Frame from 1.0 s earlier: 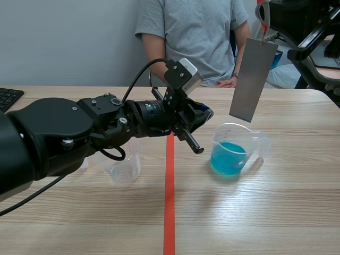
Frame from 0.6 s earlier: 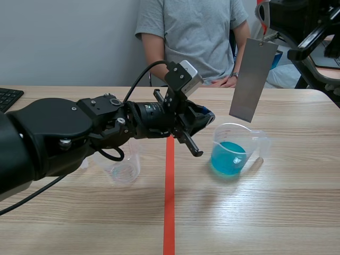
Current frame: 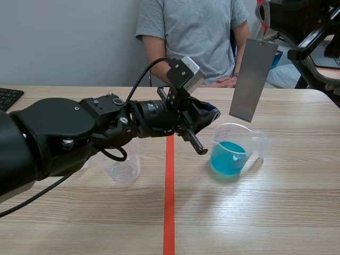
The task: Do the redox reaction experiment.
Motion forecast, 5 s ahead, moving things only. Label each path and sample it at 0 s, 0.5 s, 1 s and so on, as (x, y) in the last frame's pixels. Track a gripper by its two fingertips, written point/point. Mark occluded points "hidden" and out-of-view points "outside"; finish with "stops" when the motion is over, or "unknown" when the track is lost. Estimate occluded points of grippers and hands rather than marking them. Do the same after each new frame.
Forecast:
metal plate with red tape tab: (253, 76) (253, 76) (253, 76) (253, 77) (252, 77) (252, 78) (204, 74) (157, 71) (116, 72) (105, 93) (106, 110)
robot's left gripper: (216, 111)/(216, 111) (217, 111)/(217, 111) (194, 109)/(194, 109) (94, 100)/(94, 100) (0, 193)/(0, 193) outside outside outside stops
robot's right gripper: (262, 6)/(263, 5) (262, 6)/(263, 5) (262, 6)/(263, 5) (262, 6)/(263, 5) (262, 6)/(263, 5) (258, 8)/(259, 7) outside outside outside (75, 24)/(76, 23) (80, 55)/(81, 54)

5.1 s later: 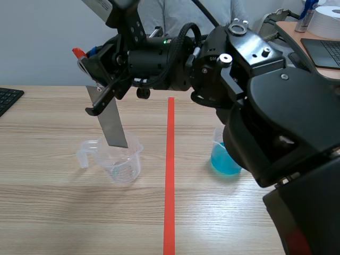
metal plate with red tape tab: (106, 113) (111, 124) (115, 136) (106, 145) (96, 155) (90, 160) stops
robot's left gripper: outside outside outside outside outside outside outside outside outside outside outside/(18, 141)
robot's right gripper: (82, 61)/(83, 60) (100, 85)/(101, 84) (96, 97)/(98, 93) (40, 151)/(69, 101) (29, 153)/(63, 103) (10, 161)/(52, 97) (100, 122)/(142, 75) (200, 111)/(242, 68) (216, 125)/(263, 81) (220, 144)/(269, 104) (218, 142)/(269, 100)

